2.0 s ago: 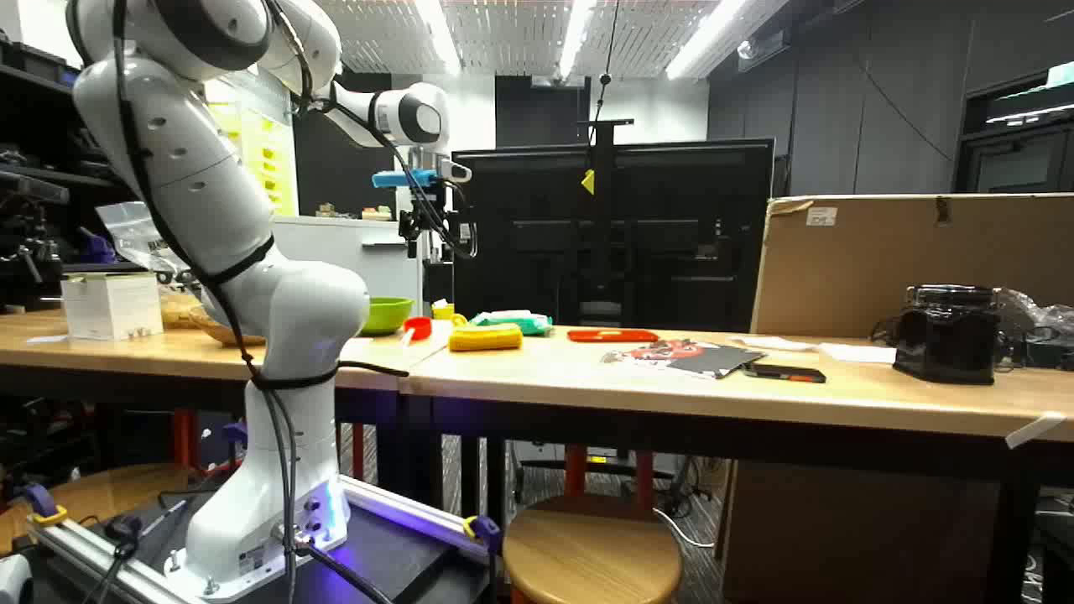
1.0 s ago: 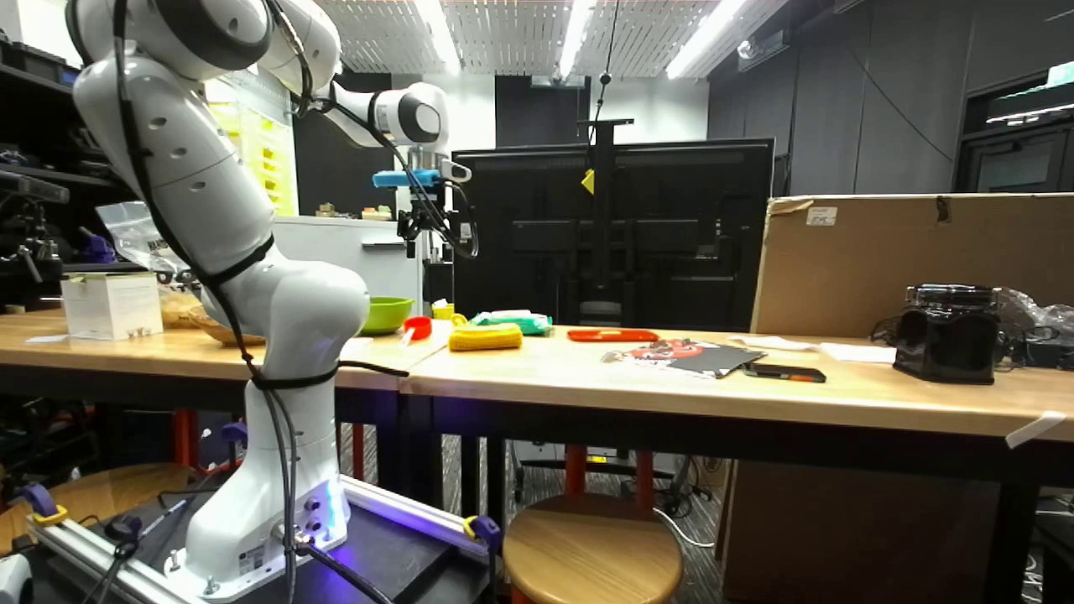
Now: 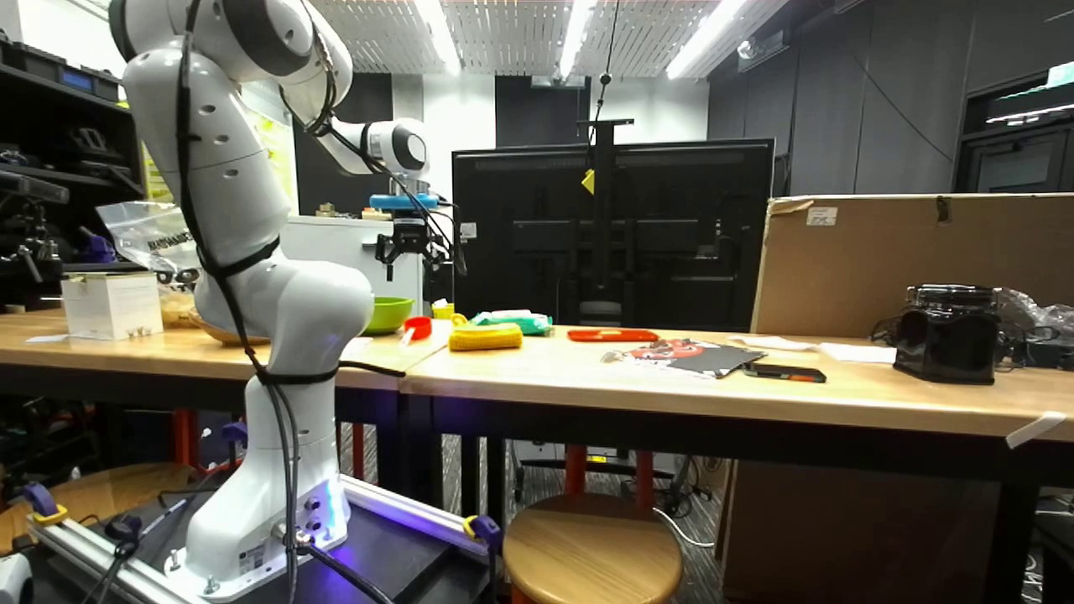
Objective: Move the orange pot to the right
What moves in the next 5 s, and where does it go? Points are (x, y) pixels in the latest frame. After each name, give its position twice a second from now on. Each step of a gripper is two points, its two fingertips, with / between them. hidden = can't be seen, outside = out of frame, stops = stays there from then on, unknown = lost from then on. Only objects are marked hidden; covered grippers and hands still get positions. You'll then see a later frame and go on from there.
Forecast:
gripper: (431, 281)/(393, 281) (424, 294)/(392, 290) (412, 312)/(382, 306) (408, 321)/(377, 315) (416, 327)/(383, 326) (422, 327)/(389, 326) (421, 331)/(388, 329) (419, 335)/(387, 331) (411, 338)/(393, 336) (405, 337)/(400, 336) (407, 335)/(402, 335)

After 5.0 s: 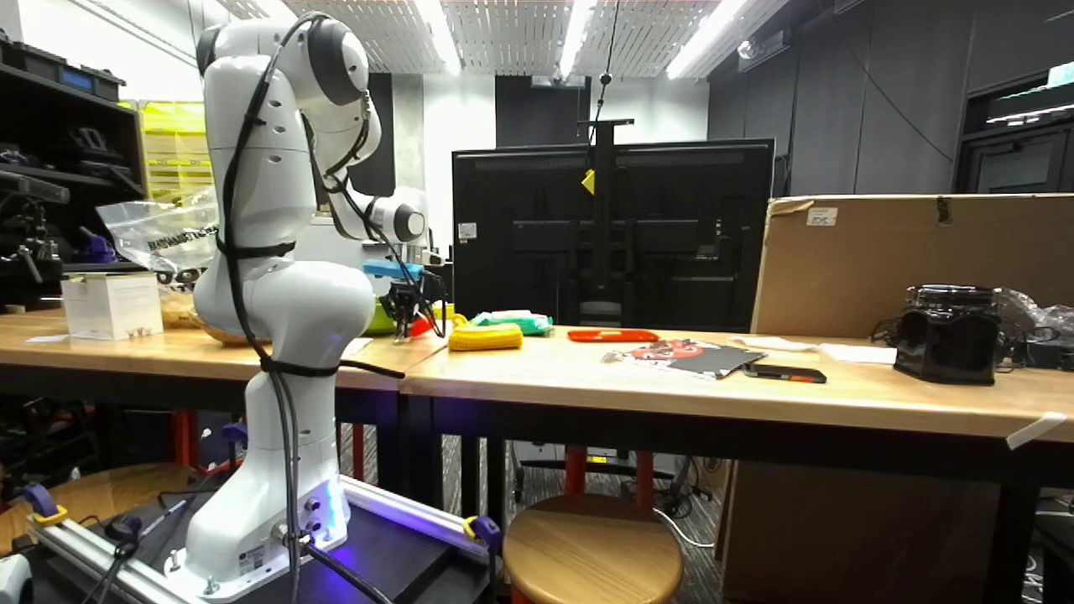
small orange pot: (418, 327) (434, 313) (446, 302) (455, 296) (464, 297) (477, 304) (481, 308) (484, 305) (484, 305) (481, 311) (479, 317)
gripper: (407, 335)/(402, 335) (418, 326)/(414, 325) (427, 314)/(423, 313) (432, 306)/(430, 304) (436, 304)/(435, 302) (451, 311)/(451, 308) (454, 317)/(454, 314) (459, 311)/(458, 308) (460, 310)/(459, 307) (457, 319)/(456, 316) (455, 324)/(453, 313)

